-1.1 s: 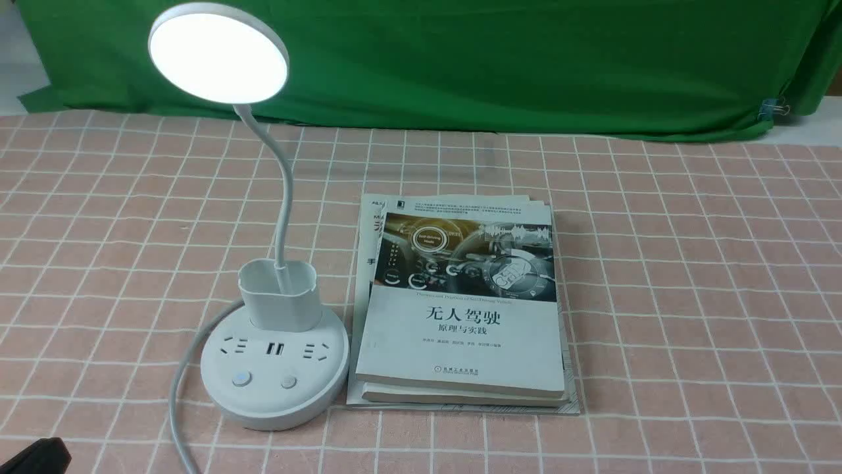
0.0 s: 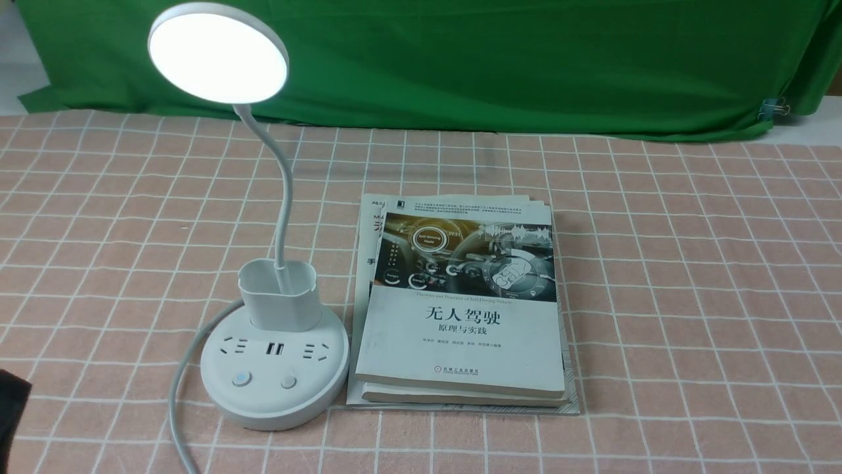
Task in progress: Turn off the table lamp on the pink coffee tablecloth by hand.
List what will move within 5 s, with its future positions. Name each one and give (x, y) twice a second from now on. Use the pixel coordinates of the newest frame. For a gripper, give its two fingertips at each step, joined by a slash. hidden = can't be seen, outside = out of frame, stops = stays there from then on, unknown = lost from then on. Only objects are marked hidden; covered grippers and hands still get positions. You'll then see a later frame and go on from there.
robot's left gripper: outside (69, 361)/(70, 360) (226, 394)/(226, 394) (311, 334)/(311, 334) (307, 348)/(307, 348) (302, 359)/(302, 359) (300, 343)/(300, 343) (305, 355)/(305, 355) (273, 319)/(273, 319) (173, 355)/(173, 355) (160, 406)/(160, 406)

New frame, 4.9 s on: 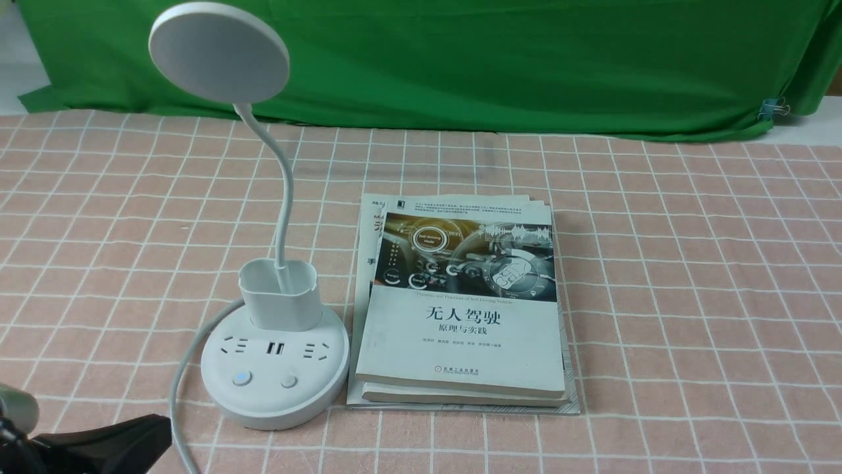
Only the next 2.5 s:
robot's left gripper: (163, 405)/(163, 405) (53, 396)/(53, 396) (45, 429)/(45, 429) stops

